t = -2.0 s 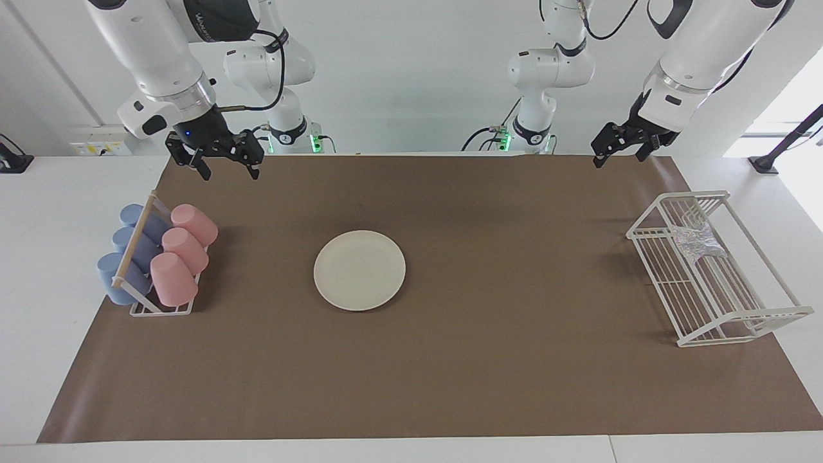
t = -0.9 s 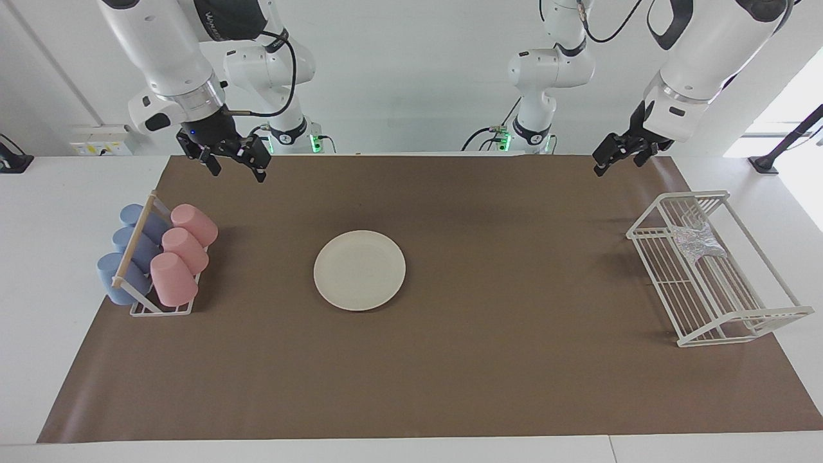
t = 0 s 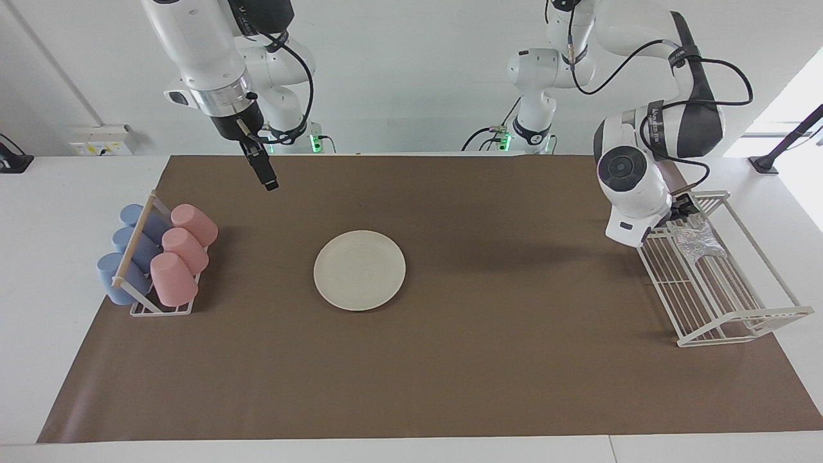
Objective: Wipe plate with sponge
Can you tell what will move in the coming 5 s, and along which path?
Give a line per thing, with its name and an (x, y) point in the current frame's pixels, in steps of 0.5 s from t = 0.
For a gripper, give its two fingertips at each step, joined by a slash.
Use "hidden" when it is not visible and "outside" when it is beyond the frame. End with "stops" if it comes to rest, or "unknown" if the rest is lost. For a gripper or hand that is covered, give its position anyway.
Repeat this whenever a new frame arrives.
silver mesh sponge: (698, 242) (698, 242) (702, 243) (706, 243) (699, 238) (627, 215) (553, 200) (489, 183) (435, 166) (436, 164) (433, 157)
robot's left gripper: (641, 234)/(683, 218) (660, 240)/(701, 225) (682, 237)/(695, 232) (689, 236)/(691, 235) (676, 226)/(678, 225) (617, 201)/(618, 200) (560, 188)/(561, 188) (502, 168)/(502, 169) (447, 147)/(447, 148) (447, 145)/(447, 146) (445, 139)/(445, 140)
robot's right gripper: (259, 158)/(273, 187) (272, 153)/(286, 183) (289, 150)/(290, 182) (315, 143)/(317, 175) (324, 139)/(327, 171) (330, 137)/(333, 169) (340, 133)/(344, 165) (362, 132)/(365, 162) (393, 132)/(394, 160) (414, 134)/(416, 159) (421, 139)/(423, 164)

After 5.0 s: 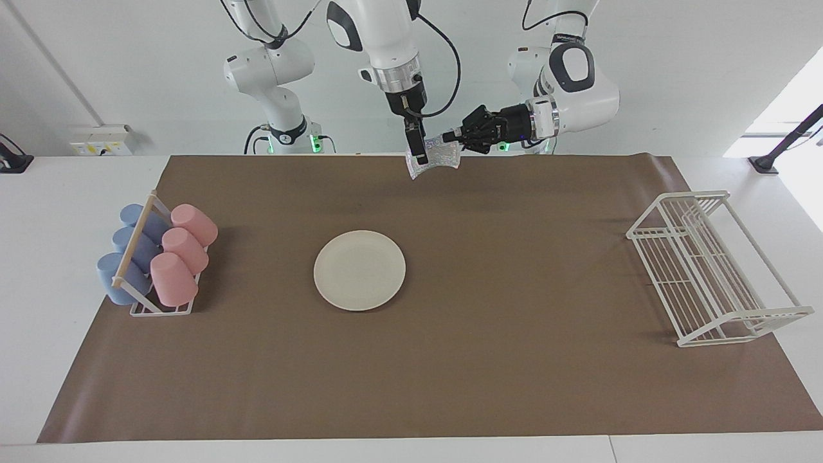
silver mesh sponge: (433, 157) (433, 154) (434, 152) (420, 166) (398, 202) (381, 241) (373, 255) (368, 260) (372, 260) (373, 260) (379, 257)
robot's left gripper: (445, 139)/(445, 140) (445, 136)/(445, 138) (444, 135)/(444, 136) (445, 131)/(448, 140) (492, 134)/(507, 152) (544, 141)/(569, 151) (590, 150)/(626, 152) (615, 151)/(655, 150) (621, 157)/(663, 156) (625, 163)/(665, 158) (622, 164)/(662, 159)
robot's right gripper: (422, 139)/(424, 164) (426, 150)/(427, 161) (427, 154)/(427, 157) (407, 173)/(408, 176) (395, 204)/(396, 207) (369, 252)/(370, 254) (366, 263)/(367, 265) (338, 274)/(339, 276) (375, 263)/(376, 265) (341, 277)/(343, 279) (364, 268)/(365, 271)

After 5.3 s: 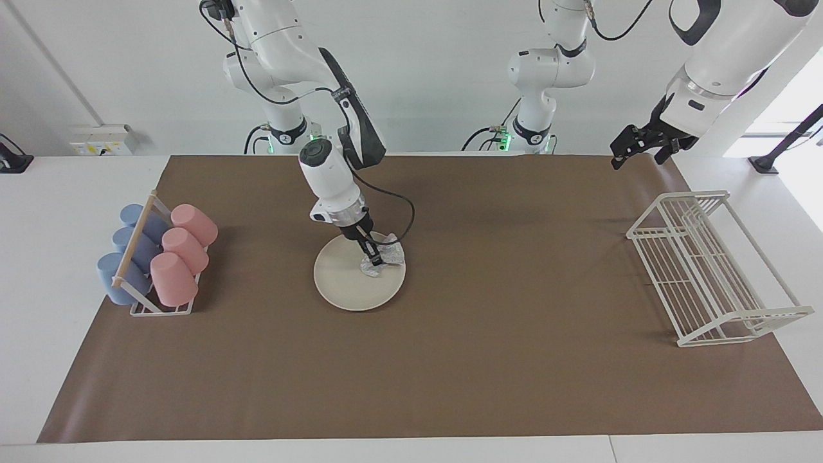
silver mesh sponge: (382, 255) (403, 234) (437, 203) (466, 181) (474, 176) (473, 177) (472, 177) (472, 177) (474, 177) (483, 178) (515, 194)
robot's left gripper: (615, 165)/(654, 160) (601, 164)/(634, 161) (558, 168)/(576, 169) (528, 178)/(537, 182) (505, 190)/(512, 194) (491, 185)/(497, 187) (486, 183)/(487, 183) (487, 183)/(487, 182) (490, 182)/(490, 182) (495, 184)/(496, 184) (530, 202)/(532, 201)
robot's right gripper: (377, 263)/(378, 265) (395, 242)/(396, 245) (446, 194)/(447, 197) (468, 178)/(469, 181) (467, 180)/(467, 183) (466, 182)/(467, 184) (466, 182)/(466, 185) (465, 183)/(466, 185) (451, 183)/(457, 198) (383, 194)/(409, 217) (265, 182)/(305, 196)

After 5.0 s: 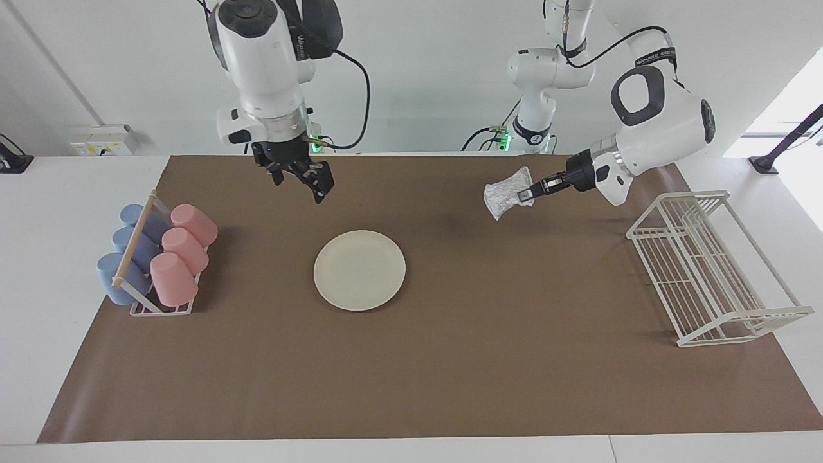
silver mesh sponge: (509, 193) (574, 208) (638, 207) (692, 215) (704, 229) (702, 232) (698, 232) (696, 232) (692, 232) stops
robot's left gripper: (526, 200)/(528, 200) (583, 212)/(585, 211) (647, 204)/(650, 203) (703, 207)/(706, 205) (712, 225)/(715, 224) (702, 225)/(704, 224) (698, 226)/(700, 224) (685, 239)/(706, 222) (674, 246)/(702, 219) (665, 244)/(689, 214) (651, 202)/(674, 176)
robot's right gripper: (273, 182)/(311, 198) (214, 182)/(260, 182) (200, 177)/(248, 176) (187, 175)/(234, 174) (176, 182)/(224, 181) stops

